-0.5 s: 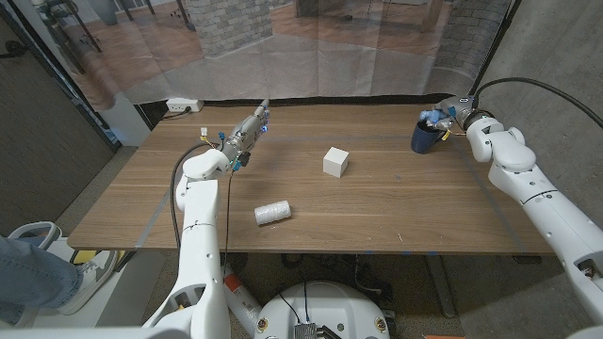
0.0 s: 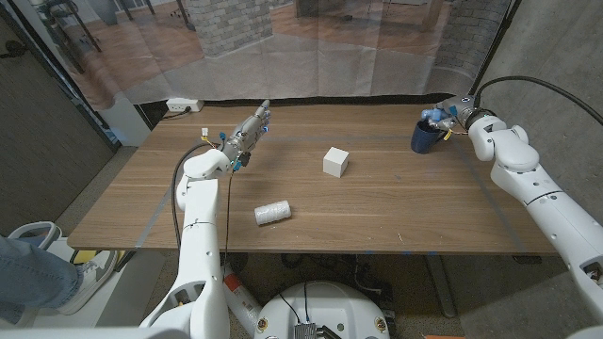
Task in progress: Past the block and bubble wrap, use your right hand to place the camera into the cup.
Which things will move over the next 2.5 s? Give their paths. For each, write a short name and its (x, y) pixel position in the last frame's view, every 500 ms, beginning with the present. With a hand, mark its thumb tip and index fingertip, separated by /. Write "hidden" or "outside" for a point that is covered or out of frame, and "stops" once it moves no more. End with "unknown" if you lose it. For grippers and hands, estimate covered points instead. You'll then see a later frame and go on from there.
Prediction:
small light blue toy camera: (431, 116) (426, 128) stops
right robot hand: (430, 121)/(434, 109) (428, 129)/(431, 110) (427, 123)/(430, 107) (426, 117)/(428, 104) (424, 111)/(427, 99) (421, 106)/(424, 93)

